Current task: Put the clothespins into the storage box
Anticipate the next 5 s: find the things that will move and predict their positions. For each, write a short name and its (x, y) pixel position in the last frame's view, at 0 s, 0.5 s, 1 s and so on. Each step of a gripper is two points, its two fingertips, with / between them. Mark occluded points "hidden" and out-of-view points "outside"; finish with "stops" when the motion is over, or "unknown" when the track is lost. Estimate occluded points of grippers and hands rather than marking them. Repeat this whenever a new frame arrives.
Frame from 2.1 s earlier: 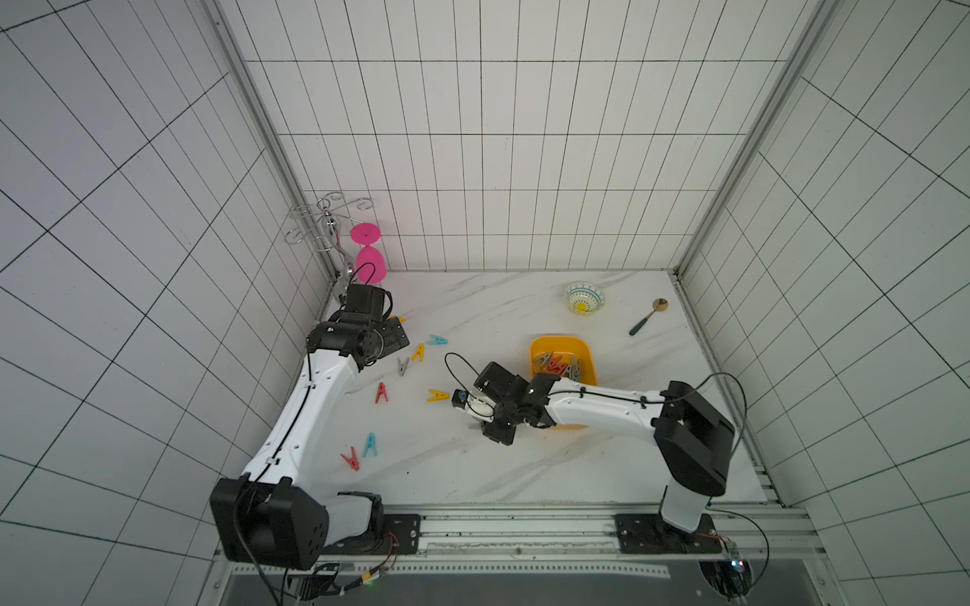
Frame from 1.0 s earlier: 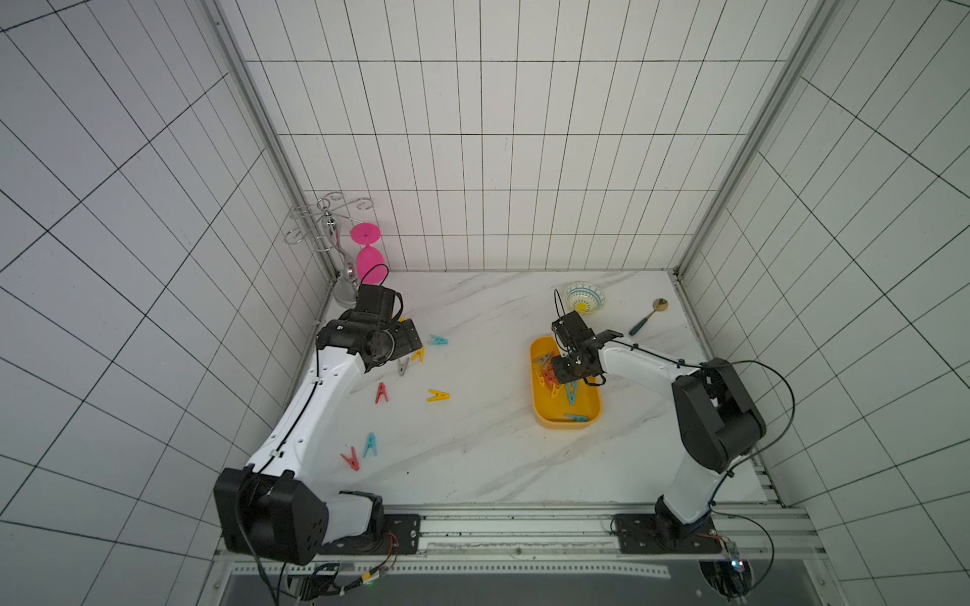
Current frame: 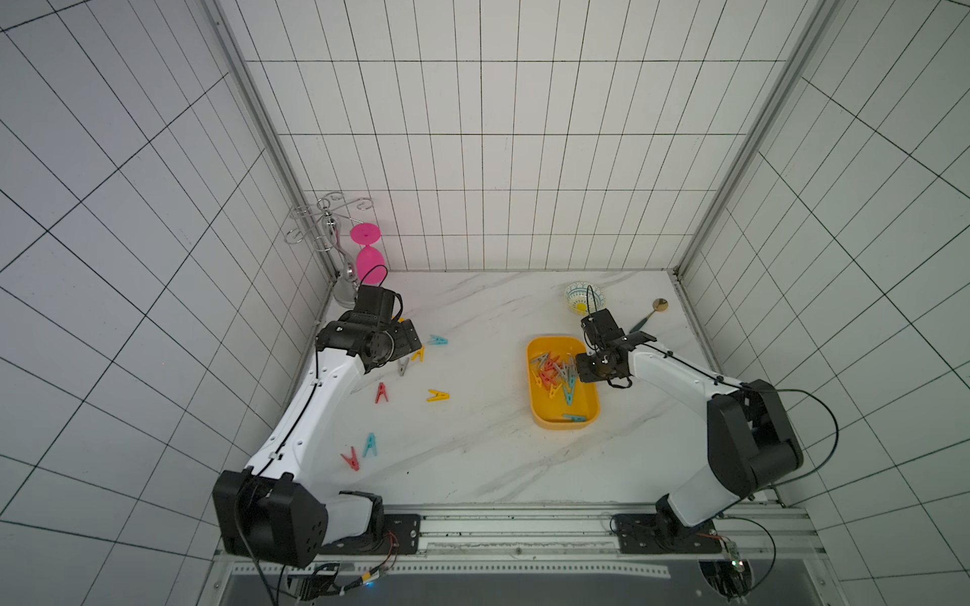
yellow storage box: (562, 380) (535, 384) (503, 382) (493, 379) stops
yellow clothespin: (438, 395) (438, 395) (438, 395) (438, 395) (438, 395) (438, 397) (438, 399) (436, 389) (433, 372) (462, 360) (471, 362)
robot's left gripper: (375, 357)/(412, 340) (380, 372)/(417, 355) (392, 397)/(426, 376) (402, 406)/(429, 378) (414, 412)/(434, 385) (424, 412)/(441, 387) (428, 411)/(438, 395) (423, 406)/(430, 397) (414, 381)/(424, 372) (454, 346)/(465, 339) (460, 360)/(475, 355)
robot's right gripper: (586, 372)/(593, 371) (553, 372)/(556, 371) (526, 365)/(530, 364) (510, 365)/(517, 365) (513, 366)/(526, 366) (522, 366)/(535, 366) (527, 366)/(540, 366) (528, 367)/(541, 367) (530, 368)/(542, 368) (543, 364)/(556, 364) (547, 362)/(559, 362)

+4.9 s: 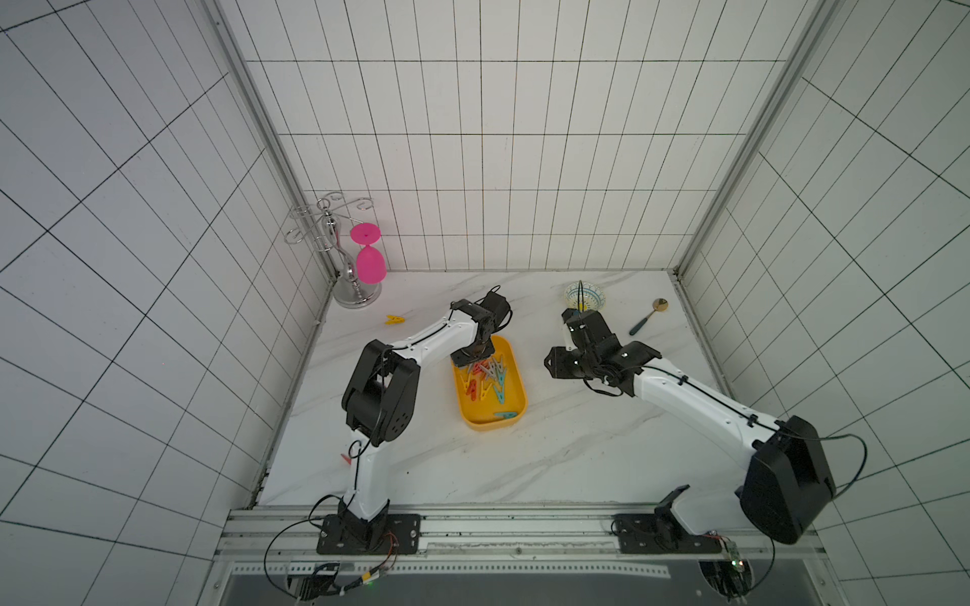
robot's left gripper: (461, 360)/(474, 355) (454, 344)/(473, 337) (412, 356)/(433, 347) (418, 353)/(438, 342) (431, 346)/(447, 331) (434, 348)/(449, 334) (431, 344)/(442, 335) (434, 342)/(443, 336) stops

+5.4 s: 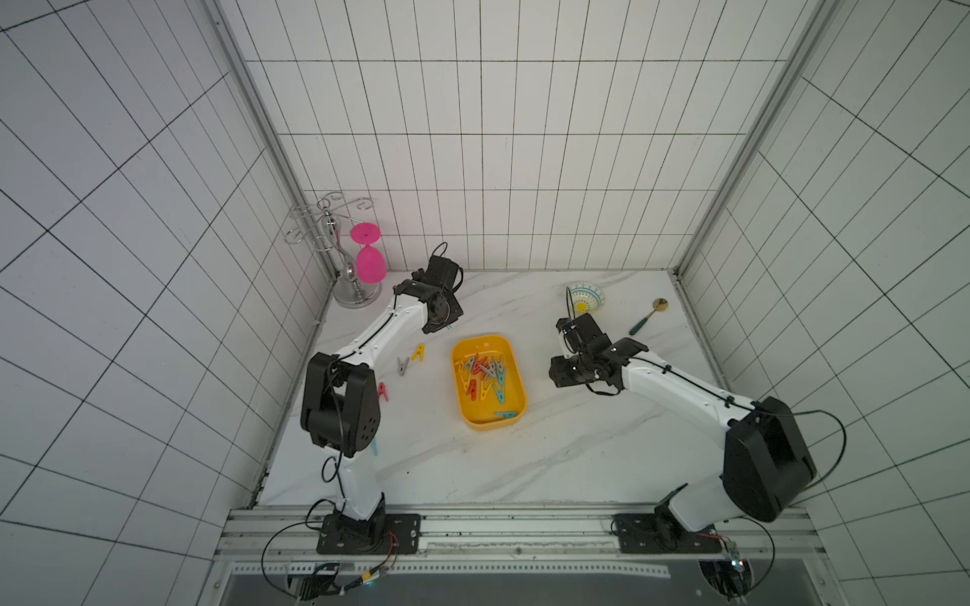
robot's left gripper: (443, 321)/(449, 317) (487, 353)/(494, 351) (496, 354)/(507, 351) (466, 325)/(483, 319) (393, 346)/(409, 338) (386, 337)/(400, 326) (397, 327)/(409, 314) (410, 331)/(419, 317) (415, 340)/(418, 325) (417, 336)/(416, 321) (410, 333)/(412, 317)
robot's right gripper: (551, 374)/(566, 372) (570, 359)/(585, 358) (573, 366)/(588, 365) (569, 371)/(584, 370) (542, 378)/(557, 375) (536, 381)/(550, 377) stops

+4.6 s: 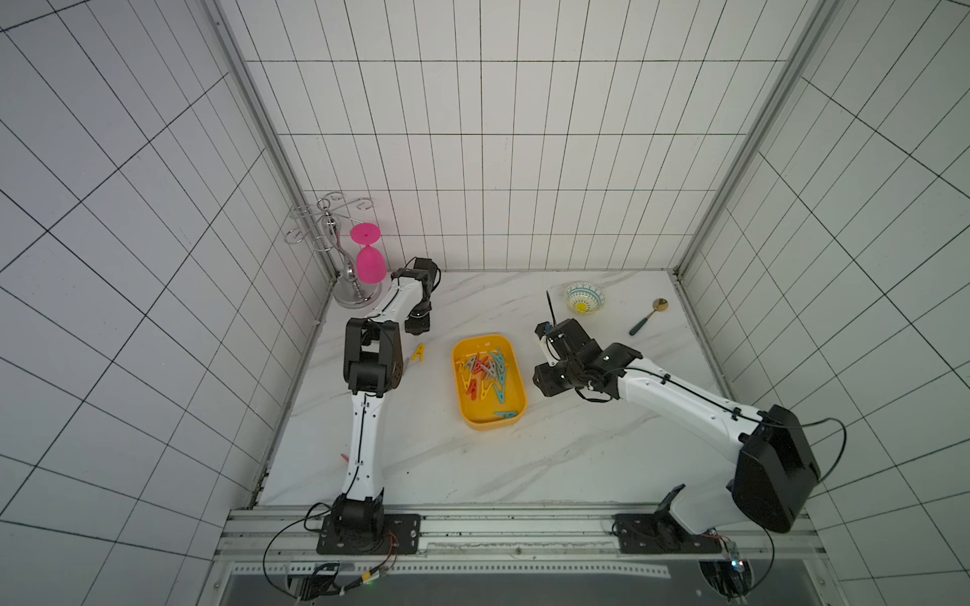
robot's left gripper: (418, 333)/(417, 318) (403, 326)/(407, 310) (385, 319)/(393, 305) (388, 323)/(395, 311) (388, 327)/(396, 313) (390, 331)/(396, 319) (392, 331)/(398, 320) (393, 329)/(398, 316) (389, 333)/(395, 321) (387, 327)/(393, 314) (393, 327)/(399, 314)
robot's right gripper: (534, 381)/(548, 376) (531, 381)/(544, 376) (526, 382)/(540, 377) (526, 382)/(539, 378) (522, 380)/(536, 375) (516, 376)/(530, 371) stops

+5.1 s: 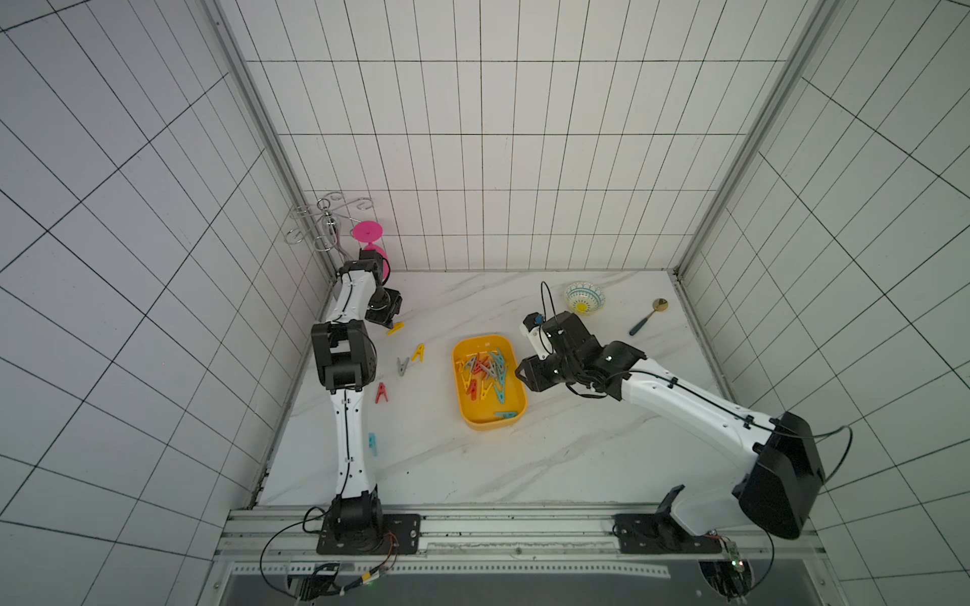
yellow clothespin: (396, 327) (396, 327) (397, 339) (399, 348) (399, 348) (399, 348) (400, 348) hidden hidden hidden hidden
robot's left gripper: (393, 326)/(399, 313) (395, 330)/(403, 317) (400, 346)/(411, 334) (389, 331)/(404, 321) (381, 341)/(398, 336) (389, 350)/(405, 346) (397, 353)/(409, 350) (405, 354)/(406, 353) (439, 334)/(440, 334) (495, 393)/(497, 393) (495, 392)/(507, 390)
robot's right gripper: (516, 374)/(529, 368) (515, 375)/(528, 369) (514, 376)/(528, 370) (515, 373)/(529, 367) (514, 375)/(528, 369) (514, 376)/(527, 370) (514, 375)/(527, 370) (515, 375)/(528, 370) (534, 367)/(550, 362) (563, 359)/(580, 357) (564, 363)/(581, 361)

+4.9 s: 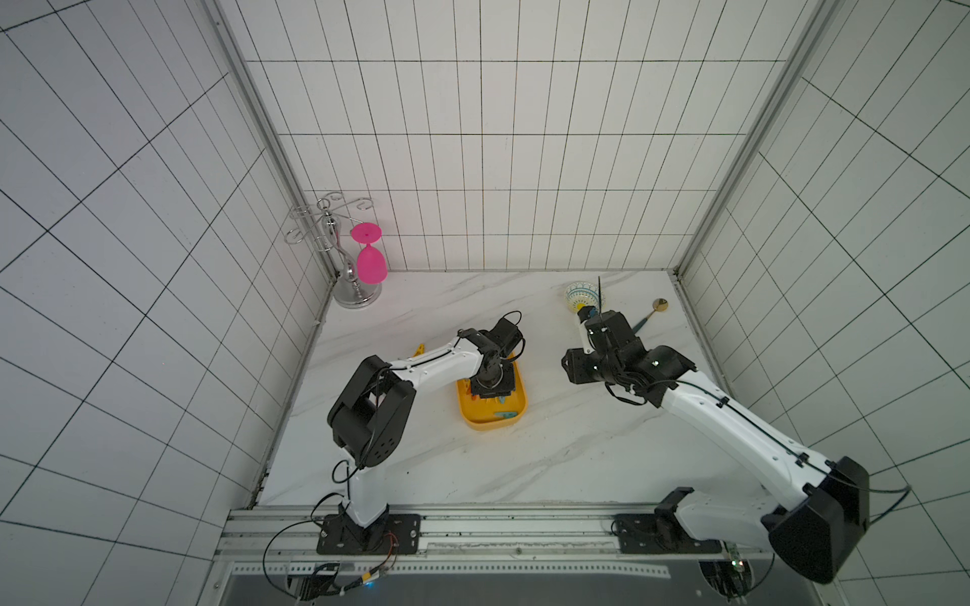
yellow clothespin: (418, 353) hidden hidden hidden hidden hidden hidden hidden hidden (483, 385) (483, 385)
robot's left gripper: (496, 394)/(507, 393) (425, 348)/(437, 343) (418, 369)/(429, 365) (418, 365)/(429, 361) (419, 360)/(424, 358) (441, 348)/(443, 348) (490, 388)/(493, 388) (477, 375)/(489, 373) (403, 374)/(416, 367) (397, 384)/(410, 378) (398, 375)/(408, 370)
robot's right gripper: (564, 362)/(581, 360) (559, 368)/(576, 366) (539, 380)/(555, 376) (537, 379)/(553, 375) (537, 379)/(553, 375) (537, 378)/(553, 375) (558, 362)/(574, 360) (560, 366)/(576, 364) (552, 372)/(568, 370) stops

